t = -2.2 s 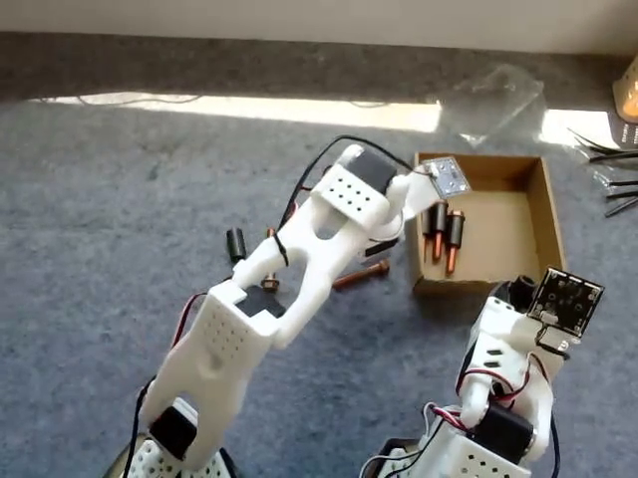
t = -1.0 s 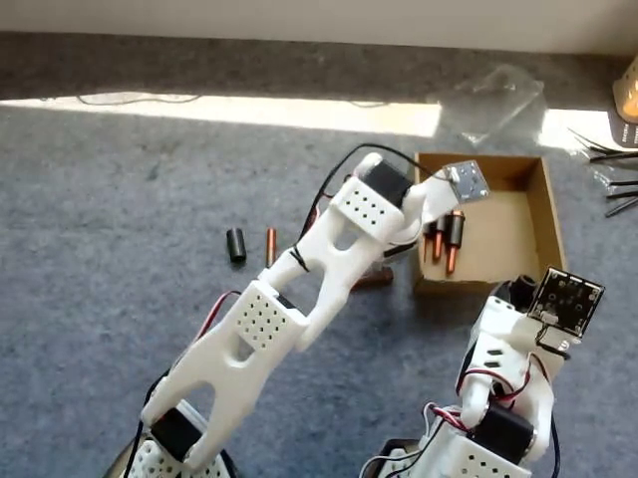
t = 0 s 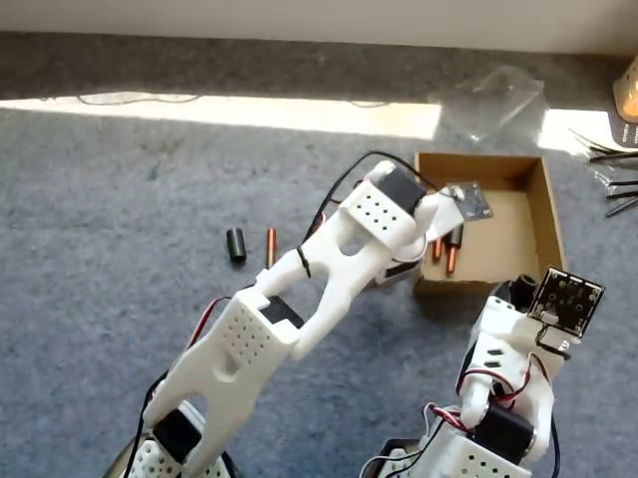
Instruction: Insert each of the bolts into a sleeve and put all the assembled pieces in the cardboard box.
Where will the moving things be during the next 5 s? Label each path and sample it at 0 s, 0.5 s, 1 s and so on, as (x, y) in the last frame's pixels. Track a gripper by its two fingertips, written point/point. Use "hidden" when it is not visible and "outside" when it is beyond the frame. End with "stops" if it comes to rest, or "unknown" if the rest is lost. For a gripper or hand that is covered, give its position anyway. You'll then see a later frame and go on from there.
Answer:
black sleeve: (521, 292) (521, 292) (523, 292) (523, 292) (496, 282) (436, 266) (380, 249) (357, 249) (334, 250) (318, 259) (309, 266)
left gripper: (361, 271)/(372, 289) (357, 272)/(368, 291) (356, 273)/(367, 291) (357, 270)/(364, 281) (329, 226)/(337, 234) (283, 200)/(293, 205) (239, 189)/(251, 193) (228, 185)/(241, 189) (217, 182)/(231, 186) (215, 176)/(231, 180) (217, 168)/(237, 170)
right gripper: (509, 284)/(534, 291) (509, 284)/(534, 291) (510, 284)/(535, 291) (510, 284)/(535, 291) (484, 275)/(509, 280) (424, 262)/(449, 261) (367, 247)/(393, 240) (344, 248)/(369, 239) (321, 249)/(346, 238) (305, 258)/(328, 247) (296, 264)/(319, 253)

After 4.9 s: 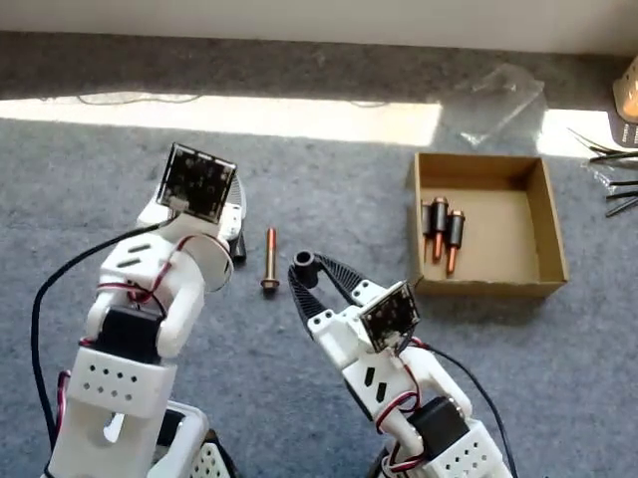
copper bolt: hidden (247, 171) (266, 178) (292, 189) (297, 197) (305, 204) (313, 210) (313, 212) (315, 221) (318, 229) (317, 234)
black sleeve: (306, 269) (321, 255) (327, 249) (326, 249) (322, 252) stops
left gripper: (215, 171)/(233, 174) (226, 156)/(251, 155) (247, 157)/(276, 154) (272, 168)/(300, 165) (279, 175)/(307, 173) (289, 183)/(318, 182) (299, 189)/(328, 189) (299, 192)/(327, 192) (302, 201)/(329, 202) (305, 210)/(332, 212) (305, 216)/(331, 218)
right gripper: (293, 267)/(316, 256) (307, 252)/(332, 242) (313, 246)/(338, 237) (312, 248)/(337, 237) (309, 250)/(333, 240) (307, 252)/(331, 241) stops

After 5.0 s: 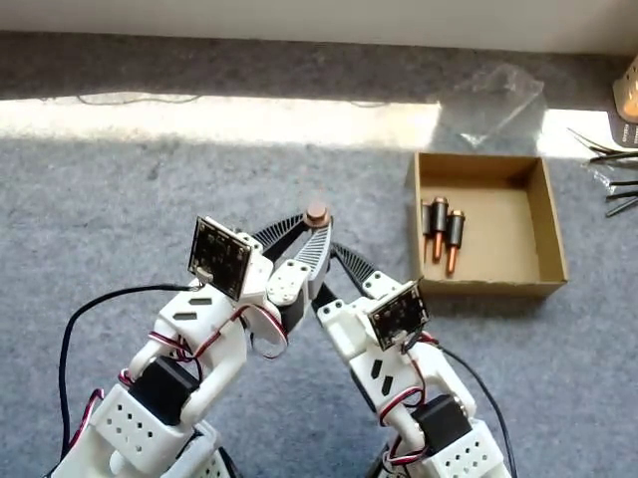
copper bolt: (317, 234) (314, 237) (313, 239) (315, 245) (322, 254) (335, 253) (359, 265) (448, 244) (467, 211) (483, 223) (478, 229)
black sleeve: (319, 256) (318, 256) (318, 256) (319, 256) (324, 254) (336, 250) (360, 263) (447, 242) (467, 206) hidden hidden
left gripper: (305, 216)/(331, 218) (300, 220)/(326, 219) (299, 223)/(325, 222) (297, 214)/(335, 222) (275, 206)/(324, 216) (224, 192)/(274, 199) (167, 183)/(188, 186) (171, 211)/(176, 212) (177, 220)/(182, 221) stops
right gripper: (306, 255)/(330, 244) (305, 255)/(329, 244) (305, 255)/(329, 244) (307, 255)/(330, 244) (311, 252)/(336, 242) (322, 246)/(348, 237) (347, 261)/(373, 253) (432, 239)/(460, 238) (454, 208)/(480, 208) (473, 210)/(496, 212) (468, 217)/(493, 219)

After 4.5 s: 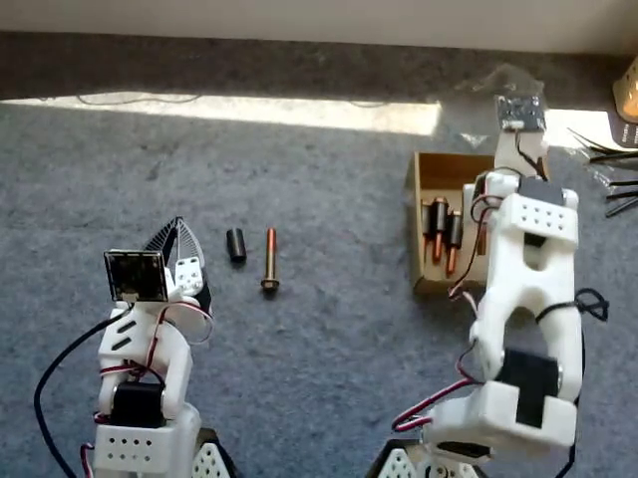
copper bolt: (483, 223) (478, 229) (474, 234) hidden (474, 234) stops
left gripper: (176, 217)/(181, 218) (176, 217)/(181, 218) (176, 217)/(181, 218) (140, 219)/(145, 219) (101, 226)/(106, 226) (89, 232)/(94, 232) (82, 235)/(87, 235) stops
right gripper: (473, 210)/(496, 212) (468, 217)/(493, 219) (462, 213)/(490, 214) (385, 178)/(416, 171) (288, 199)/(317, 188) (251, 220)/(278, 209) (230, 235)/(256, 224) (232, 240)/(260, 231) (234, 244)/(262, 236) stops

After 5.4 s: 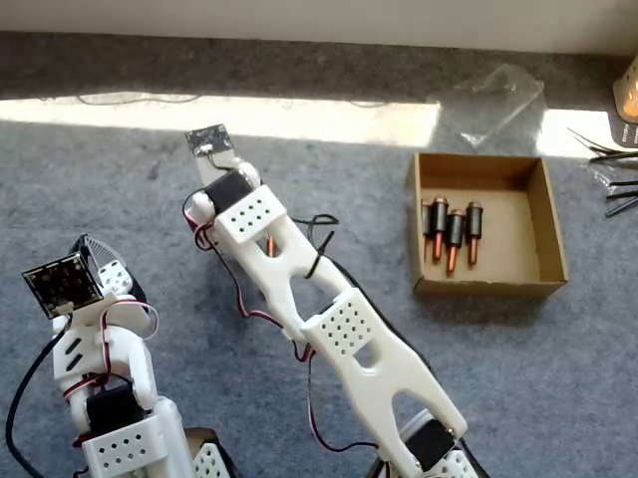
black sleeve: hidden (245, 245) (245, 246) (244, 246) hidden (296, 177) (322, 216) (341, 246) stops
right gripper: (228, 246)/(256, 236) (232, 240)/(258, 232) (234, 246)/(259, 239) (234, 250)/(256, 244) (248, 219)/(271, 213) (278, 181)/(301, 175) (311, 218)/(334, 211) (330, 250)/(352, 242) (329, 254)/(351, 246) stops

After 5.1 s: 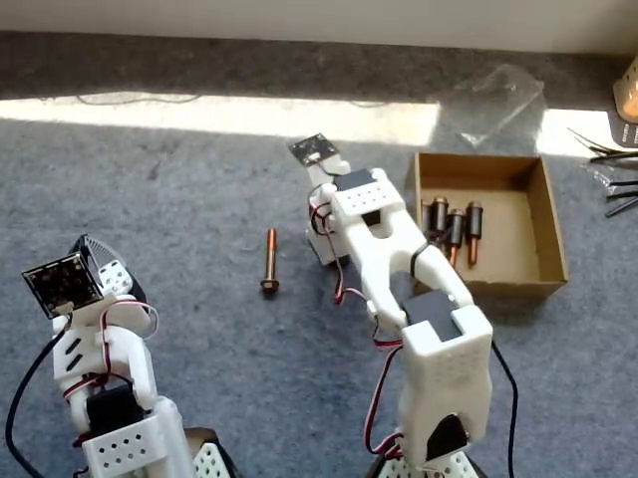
black sleeve: (341, 251) hidden (365, 249) (383, 274) (386, 276) (380, 275) stops
left gripper: (82, 235)/(87, 235) (84, 239)/(89, 239) (108, 239)/(114, 239) (147, 259)/(153, 260) (168, 258)/(177, 259) (200, 244)/(215, 249) (242, 241)/(265, 247) (254, 258)/(282, 261) (264, 271)/(293, 272) (262, 273)/(280, 274) (259, 278)/(275, 278)
right gripper: (330, 257)/(352, 249) (337, 226)/(360, 217) (355, 252)/(380, 241) (369, 277)/(395, 266) (372, 276)/(399, 268) (366, 272)/(393, 267) stops

